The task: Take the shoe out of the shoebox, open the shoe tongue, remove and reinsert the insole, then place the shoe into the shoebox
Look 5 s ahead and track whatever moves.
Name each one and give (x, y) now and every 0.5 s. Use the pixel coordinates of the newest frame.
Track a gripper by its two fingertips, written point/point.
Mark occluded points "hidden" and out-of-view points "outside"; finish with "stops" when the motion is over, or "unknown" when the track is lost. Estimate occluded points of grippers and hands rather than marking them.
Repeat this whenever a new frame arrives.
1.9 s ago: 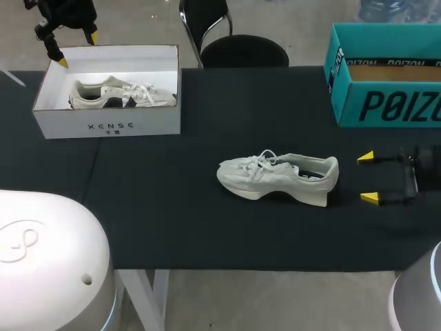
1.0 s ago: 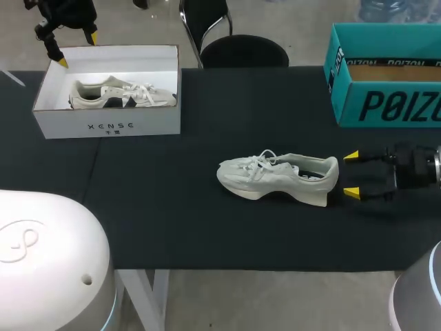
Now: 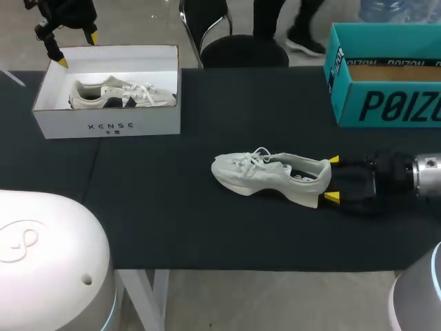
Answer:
robot's left gripper: (90, 46)/(66, 67) (90, 46)/(66, 67) (90, 46)/(66, 67) (90, 46)/(66, 67) (90, 46)/(66, 67) (90, 46)/(66, 67) (90, 46)/(66, 67) (90, 46)/(66, 67) (90, 46)/(66, 67) (111, 61)/(87, 80) (162, 83)/(153, 106)
robot's right gripper: (325, 195)/(325, 167) (321, 201)/(321, 173) (324, 190)/(326, 162) (320, 188)/(321, 160) (320, 180)/(320, 153) (318, 191)/(318, 164) (313, 192)/(312, 166) stops

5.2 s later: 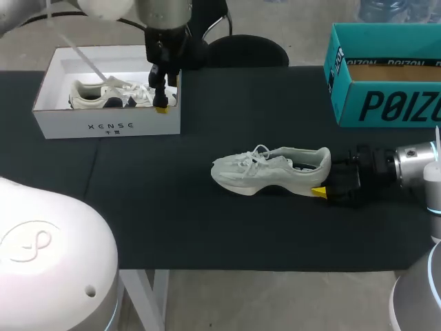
robot's left gripper: (171, 88)/(162, 112) (166, 89)/(163, 112) (174, 97)/(187, 113) (175, 104)/(197, 111) (189, 109)/(218, 127) (193, 114)/(224, 134) (229, 134)/(263, 148) (243, 133)/(276, 149) (253, 142)/(286, 154) (265, 150)/(297, 159) (267, 160)/(298, 168)

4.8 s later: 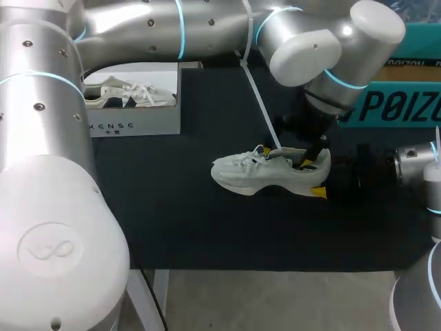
robot's left gripper: (268, 155)/(300, 163) (262, 162)/(292, 169) (266, 159)/(285, 163) (272, 153)/(272, 153) (246, 146)/(247, 146) (235, 149)/(248, 152) (237, 154)/(257, 155) (246, 153)/(247, 153) (236, 163)/(237, 163) (233, 143)/(258, 143) (256, 125)/(289, 136)

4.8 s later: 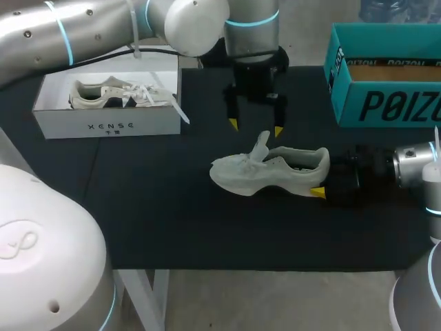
robot's left gripper: (240, 128)/(275, 134) (259, 124)/(286, 144) (263, 126)/(275, 155) (275, 144)/(273, 153) (277, 159)/(277, 159) (297, 149)/(297, 150) (289, 166)/(289, 166) (286, 174)/(285, 175) (290, 169)/(287, 178) (287, 179)/(285, 183) (287, 176)/(286, 177)

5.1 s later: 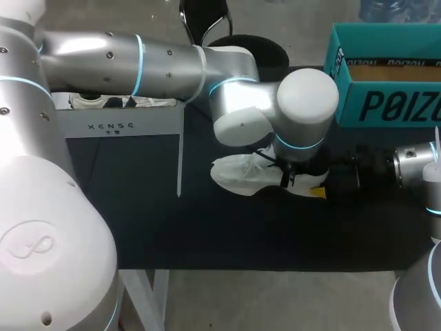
blue and black insole: hidden hidden (277, 161) (282, 159) (300, 159) (301, 159) (302, 160) (304, 160) (307, 159) (307, 158) (312, 154)
robot's left gripper: (287, 174)/(287, 174) (289, 164)/(289, 164) (288, 149)/(287, 150) (296, 152)/(296, 153) (312, 154)/(312, 154) (315, 155)/(315, 155) (313, 152)/(312, 160) (314, 156)/(314, 163) (320, 149)/(319, 157) (314, 152)/(314, 158) (314, 150)/(314, 151)

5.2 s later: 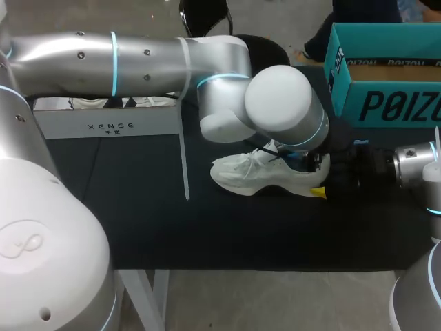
blue and black insole: (316, 151) (372, 142) (344, 112) (268, 103) (230, 85) (238, 72) (239, 70) stops
robot's left gripper: (321, 149)/(321, 150) (377, 137)/(377, 138) (347, 100)/(347, 102) (271, 89)/(271, 90) (228, 69)/(228, 70) (233, 59)/(233, 59) stops
robot's right gripper: (311, 191)/(310, 168) (311, 191)/(310, 168) (311, 191)/(310, 168) (311, 191)/(310, 168) (311, 191)/(311, 168) (311, 191)/(310, 168) (311, 191)/(310, 168) (318, 191)/(319, 166) (342, 186)/(344, 160) (357, 158)/(359, 130) (348, 149)/(350, 120)

